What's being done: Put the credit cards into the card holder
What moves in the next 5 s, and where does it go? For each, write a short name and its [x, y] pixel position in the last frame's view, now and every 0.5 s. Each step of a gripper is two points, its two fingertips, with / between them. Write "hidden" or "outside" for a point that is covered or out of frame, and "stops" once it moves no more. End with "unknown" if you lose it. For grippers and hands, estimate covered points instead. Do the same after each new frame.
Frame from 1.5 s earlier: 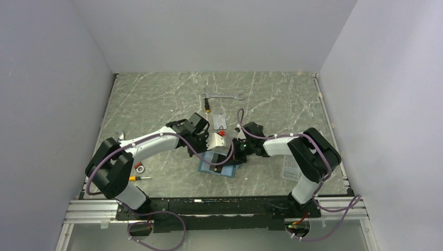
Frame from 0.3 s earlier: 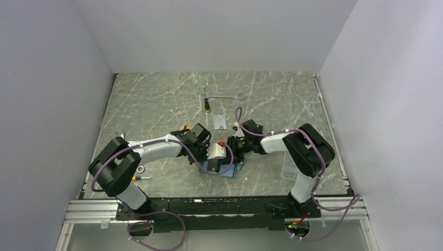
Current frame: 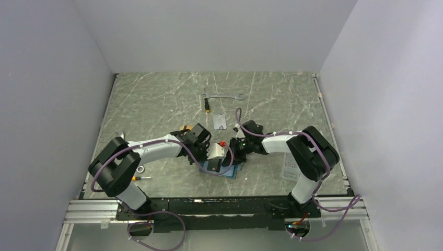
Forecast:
robot's left gripper: [200, 160]/[200, 160] [201, 161]/[201, 161] [202, 161]/[202, 161] [202, 162]/[202, 162] [202, 163]/[202, 163] [202, 168]/[202, 168] [185, 126]/[189, 144] [158, 126]/[169, 145] [166, 126]/[176, 144] [173, 125]/[181, 142] [173, 130]/[182, 146]
robot's right gripper: [222, 164]/[223, 165] [220, 163]/[220, 163] [224, 166]/[224, 166] [219, 167]/[219, 167] [222, 166]/[222, 166] [220, 166]/[220, 166] [221, 151]/[231, 152] [235, 130]/[251, 137] [247, 120]/[264, 128] [250, 109]/[267, 117] [253, 125]/[270, 134]

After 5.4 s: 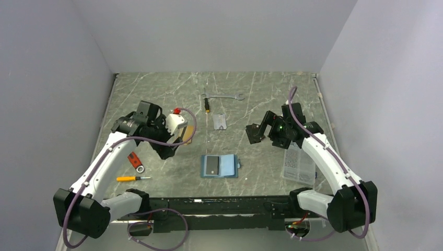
robot's left gripper: [163, 139]/[174, 155] [167, 140]/[177, 155] [189, 131]/[196, 147] [204, 125]/[210, 139] [216, 123]/[222, 136] [225, 121]/[232, 135] [219, 123]/[226, 137] [213, 123]/[220, 137] [212, 123]/[218, 137] [198, 118]/[206, 131] [168, 126]/[177, 137]
robot's right gripper: [256, 134]/[273, 144] [256, 134]/[271, 142] [251, 134]/[265, 141] [252, 132]/[265, 139] [254, 129]/[264, 135] [257, 120]/[268, 128] [249, 123]/[262, 128] [246, 132]/[258, 137] [243, 134]/[255, 139] [243, 127]/[255, 131] [209, 125]/[219, 127]

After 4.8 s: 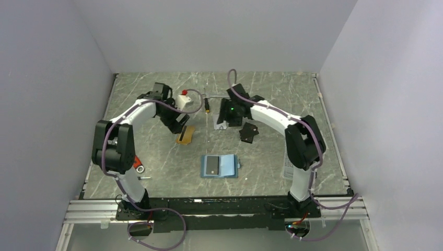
robot's left gripper: [172, 121]/[182, 132] [168, 124]/[177, 136] [169, 124]/[178, 136] [171, 122]/[179, 134] [173, 121]/[181, 133] [174, 120]/[182, 132] [174, 119]/[182, 131] [179, 120]/[187, 132] [181, 120]/[188, 132] [184, 121]/[190, 133] [180, 121]/[187, 132]
robot's right gripper: [218, 123]/[229, 125] [199, 124]/[206, 128] [192, 129]/[198, 132] [190, 129]/[194, 131] [190, 132]/[194, 134] [190, 133]/[193, 135] [192, 135]/[193, 136] [194, 137]/[197, 139] stops

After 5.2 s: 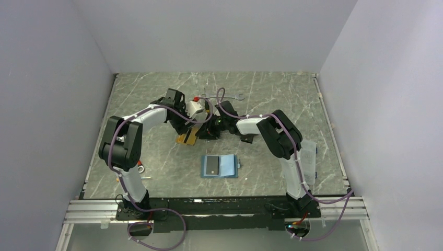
gold card with black stripe: [190, 135] [192, 136] [192, 136] [194, 138] [195, 137] [195, 135] [193, 132] [192, 128] [191, 124] [192, 124] [193, 128]
robot's left gripper: [179, 121]/[186, 132] [182, 120]/[188, 132] [184, 121]/[190, 132] [183, 121]/[189, 131] [178, 118]/[186, 129] [178, 116]/[187, 125] [183, 124]/[189, 130] [187, 128]/[188, 129] [188, 126]/[188, 126] [188, 125]/[188, 126] [180, 114]/[186, 123]
robot's right gripper: [196, 135]/[199, 137] [195, 135]/[198, 137] [197, 136]/[198, 137] [200, 138]/[200, 138] [199, 136]/[200, 136] [199, 134]/[199, 134] [197, 129]/[197, 130] [194, 126]/[194, 126] [192, 121]/[192, 122] [189, 123]/[189, 123] [190, 125]/[190, 125]

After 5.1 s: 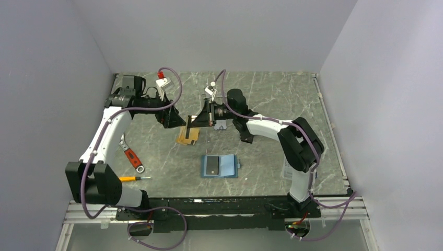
gold card with black stripe: [193, 128] [195, 129] [194, 124] [193, 123] [192, 124] [191, 126] [190, 129] [191, 133] [200, 142] [208, 145] [208, 144]
gold card with black stripe: [189, 135] [189, 135] [189, 135] [189, 134] [188, 132] [189, 126] [189, 121] [186, 121] [183, 119] [192, 134] [194, 136]
robot's left gripper: [179, 112]/[186, 123] [174, 115]/[182, 130] [182, 125]/[189, 139] [188, 128]/[190, 137] [186, 130]/[187, 133] [185, 127]/[185, 127] [183, 127]/[183, 127] [181, 123]/[181, 123] [177, 120]/[177, 120] [189, 136]/[189, 136] [181, 132]/[190, 135]
robot's right gripper: [190, 126]/[190, 126] [191, 127]/[192, 127] [189, 122]/[189, 122] [188, 119]/[188, 119] [189, 123]/[189, 123] [188, 126]/[188, 126] [188, 128]/[188, 127] [189, 130]/[189, 129] [200, 140]/[200, 140] [208, 141]/[208, 141] [208, 141]/[209, 141]

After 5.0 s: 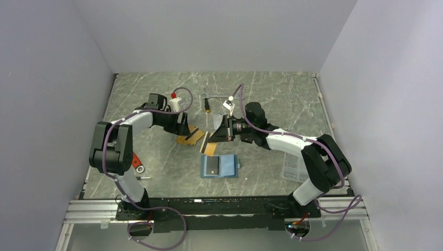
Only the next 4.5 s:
gold card with black stripe: [208, 144] [205, 136] [201, 131] [199, 131] [201, 125] [201, 124] [203, 129] [200, 134] [199, 133] [199, 126]
robot's left gripper: [180, 131]/[191, 134] [187, 115]/[194, 123] [195, 128]/[195, 136] [194, 133]/[194, 136] [194, 133]/[193, 136] [195, 133]/[194, 136] [192, 128]/[193, 136] [195, 133]/[195, 137] [195, 135]/[195, 135] [195, 129]/[195, 129]
robot's right gripper: [208, 140]/[208, 140] [205, 132]/[205, 132] [199, 126]/[199, 126] [197, 127]/[197, 127] [200, 121]/[200, 121] [199, 119]/[199, 119] [202, 126]/[202, 126] [197, 130]/[197, 130] [196, 131]/[197, 131] [200, 130]/[200, 130]

